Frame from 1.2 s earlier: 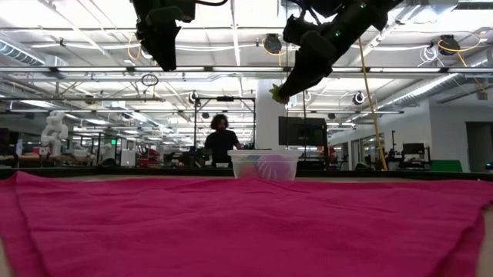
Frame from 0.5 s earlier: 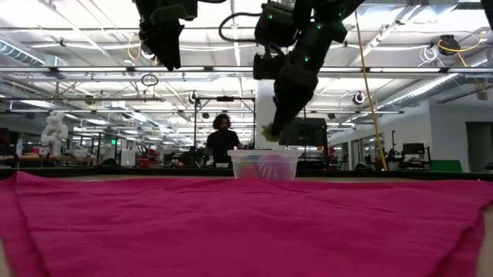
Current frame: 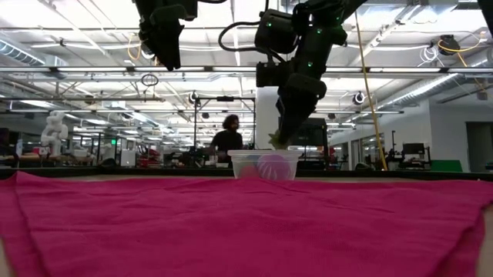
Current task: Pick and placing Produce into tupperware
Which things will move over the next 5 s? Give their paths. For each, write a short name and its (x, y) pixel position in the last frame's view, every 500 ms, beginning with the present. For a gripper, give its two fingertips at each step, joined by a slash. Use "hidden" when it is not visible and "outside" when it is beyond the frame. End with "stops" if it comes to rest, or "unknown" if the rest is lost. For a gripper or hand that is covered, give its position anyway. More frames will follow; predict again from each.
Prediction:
toy strawberry with green leaves: (280, 142) (280, 142) (278, 142) (277, 142) (277, 142) (276, 147) (272, 161) stops
robot's left gripper: (172, 71)/(178, 69) (172, 71)/(178, 69) (172, 71)/(178, 69) (172, 71)/(178, 69) (172, 71)/(178, 69) (172, 71)/(178, 69) (172, 71)/(178, 69) (172, 71)/(177, 70) (187, 28)/(190, 18) outside outside
robot's right gripper: (284, 140)/(282, 141) (284, 140)/(283, 141) (284, 141)/(283, 141) (281, 140)/(280, 140) (281, 140)/(280, 140) (282, 140)/(280, 140) (279, 139)/(276, 139) (276, 133)/(273, 133) (278, 27)/(276, 37) outside outside

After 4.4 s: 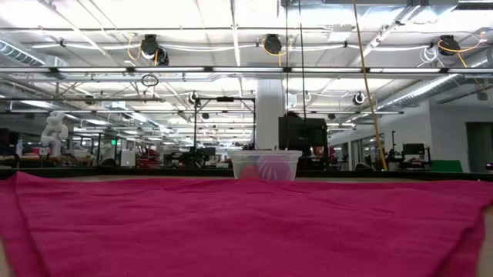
robot's left gripper: outside outside outside (93, 37)/outside (112, 53)/(84, 27) (122, 70)/(100, 50) (121, 71)/(98, 51) (123, 77)/(101, 55) (122, 79)/(103, 51) stops
robot's right gripper: outside outside outside outside/(407, 25) (425, 10)/(394, 39) (414, 41)/(388, 63) (405, 62)/(381, 79) (398, 68)/(377, 82) stops

